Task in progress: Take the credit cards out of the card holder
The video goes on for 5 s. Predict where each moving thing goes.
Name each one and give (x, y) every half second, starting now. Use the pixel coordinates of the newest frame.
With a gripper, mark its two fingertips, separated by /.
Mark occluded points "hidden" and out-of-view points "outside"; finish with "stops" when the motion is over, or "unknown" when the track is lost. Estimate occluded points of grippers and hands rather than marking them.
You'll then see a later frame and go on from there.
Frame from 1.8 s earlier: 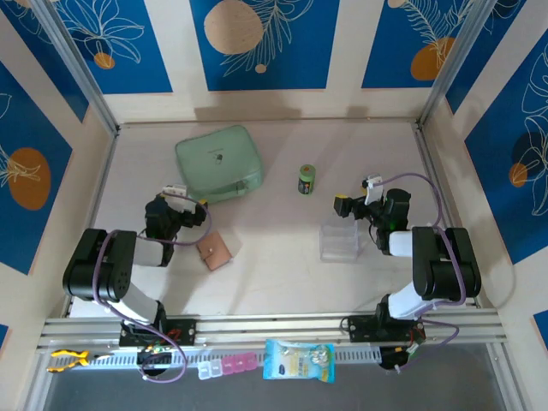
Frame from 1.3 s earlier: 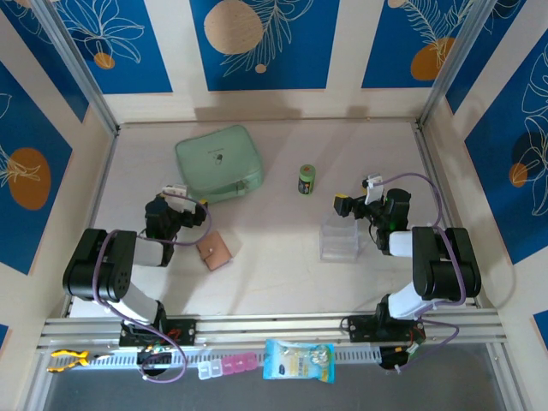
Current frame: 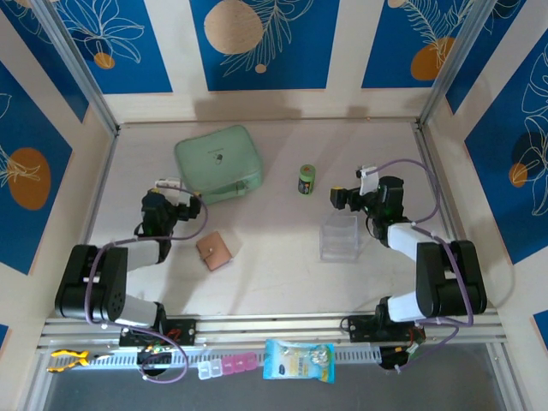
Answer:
clear plastic box: (339, 239) (339, 239) (339, 239) (339, 239) (340, 239) (340, 239) (339, 237) (322, 230) (298, 217) (281, 205) (280, 205)
robot's left gripper: (161, 187)/(191, 189) (150, 187)/(181, 182) (159, 190)/(189, 184) (161, 204)/(191, 200) stops
robot's right gripper: (347, 182)/(375, 180) (356, 190)/(381, 195) (366, 213)/(379, 218) (366, 225)/(373, 226) (368, 226)/(373, 227) (369, 226)/(374, 227) (369, 227)/(372, 228) (360, 223)/(360, 224) (319, 201)/(319, 201) (304, 191)/(304, 191) (306, 191)/(307, 191)

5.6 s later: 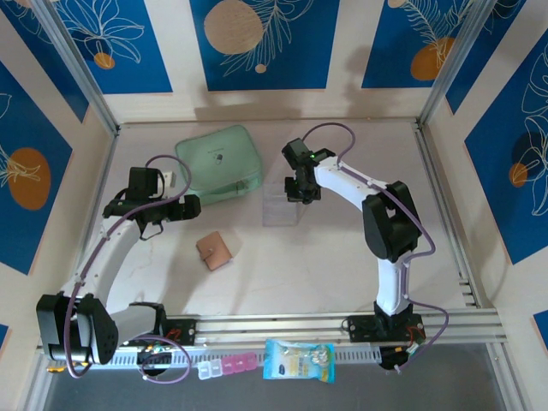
brown card holder: (214, 251) (214, 251) (214, 251) (214, 252) (215, 257) (216, 262) (217, 264) (217, 264) (222, 267) (230, 269) (245, 262)
robot's left gripper: (163, 205)/(193, 201) (179, 218)/(207, 212) (222, 225)/(247, 226) (221, 227)/(247, 229) (210, 234)/(237, 236) (204, 247)/(232, 249) (209, 261)/(237, 263) (208, 246)/(237, 252) (211, 255)/(240, 261) (219, 264)/(242, 270) (239, 255)/(261, 259)
robot's right gripper: (304, 191)/(309, 191) (303, 185)/(310, 186) (306, 191)/(313, 191) (308, 191)/(315, 192) (308, 191)/(316, 191) (308, 191)/(317, 191) (309, 197)/(318, 197) (311, 196)/(321, 196) (313, 197)/(325, 198) (314, 198)/(326, 199) (319, 200)/(331, 201)

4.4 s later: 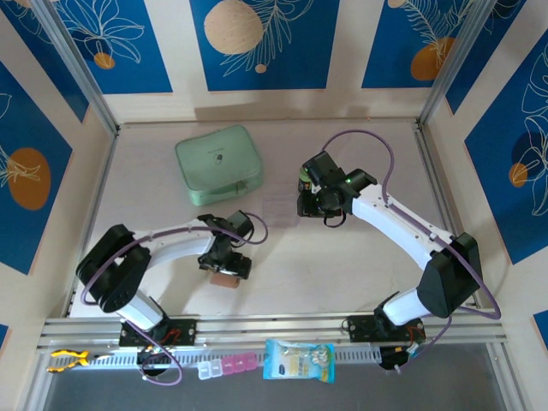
brown card holder: (227, 271) (241, 263) (260, 256) (265, 257) (270, 257) (275, 258) stops
robot's left gripper: (218, 264)/(243, 270) (233, 257)/(256, 262) (253, 253)/(276, 255) (263, 256)/(287, 256) (259, 249)/(282, 249) (249, 248)/(254, 247) (248, 244)/(248, 243) (251, 245)/(251, 245) (254, 248)/(254, 248) (265, 253)/(265, 253) (269, 254)/(269, 254)
robot's right gripper: (314, 198)/(326, 199) (318, 199)/(330, 200) (326, 204)/(338, 205) (325, 206)/(337, 208) (315, 215)/(327, 217) (290, 237)/(301, 237) (277, 240)/(287, 240) (279, 244)/(289, 244) (280, 245)/(289, 244) (283, 245)/(287, 245) (286, 242)/(291, 242)

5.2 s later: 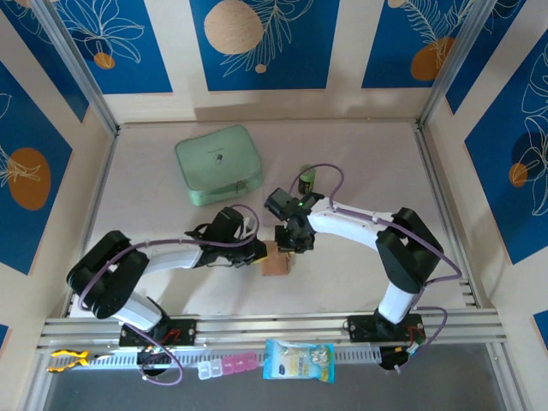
brown card holder: (275, 258) (275, 258) (275, 258) (277, 257) (272, 251) (265, 249) (270, 250) (278, 251) stops
robot's left gripper: (268, 252)/(269, 251) (266, 251)/(268, 250) (265, 248)/(267, 247) (260, 241)/(263, 240) (245, 232)/(248, 230) (240, 238)/(244, 237) (251, 249)/(253, 248) (255, 251)/(256, 251) (256, 252)/(256, 252) stops
robot's right gripper: (292, 238)/(297, 239) (297, 242)/(303, 242) (298, 245)/(300, 246) (300, 242)/(301, 242) (289, 230)/(291, 230) (279, 224)/(281, 224) (295, 225)/(296, 225) (315, 231)/(316, 231) (315, 238)/(318, 237) (313, 239)/(320, 237) (311, 235)/(322, 233)

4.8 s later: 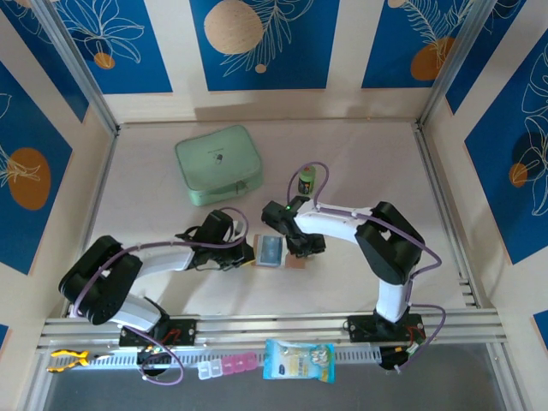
brown card holder: (280, 252) (279, 252) (279, 252) (279, 251) (281, 251) (281, 251) (287, 253) (290, 253) (292, 253) (291, 253) (284, 255)
blue credit card: (271, 250) (271, 250) (271, 250) (271, 250) (271, 250) (272, 250) (277, 251) (280, 251) (283, 252) (281, 252) (275, 254)
robot's right gripper: (313, 239)/(322, 237) (311, 233)/(322, 231) (291, 229)/(300, 228) (284, 240)/(292, 239) (295, 241)/(302, 241) (296, 241)/(302, 240) (298, 241)/(310, 240) (306, 239)/(323, 237) (310, 242)/(333, 241) (309, 243)/(336, 244) (291, 244)/(316, 242)

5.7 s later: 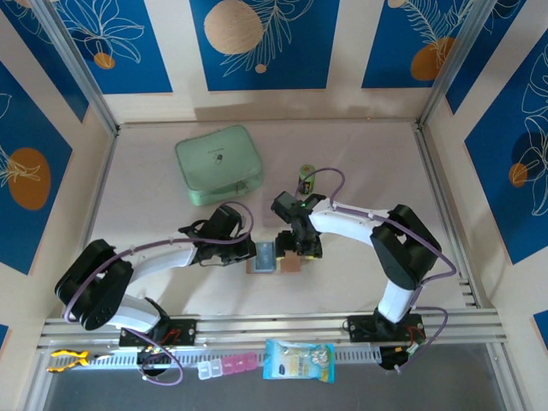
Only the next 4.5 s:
robot's right gripper: (291, 245)/(315, 245) (283, 232)/(304, 234) (278, 235)/(287, 237) (274, 238)/(281, 239) (274, 242)/(280, 243) (274, 242)/(282, 244) (276, 239)/(285, 241) (284, 240)/(291, 242) (283, 242)/(288, 243) (281, 244)/(284, 245)

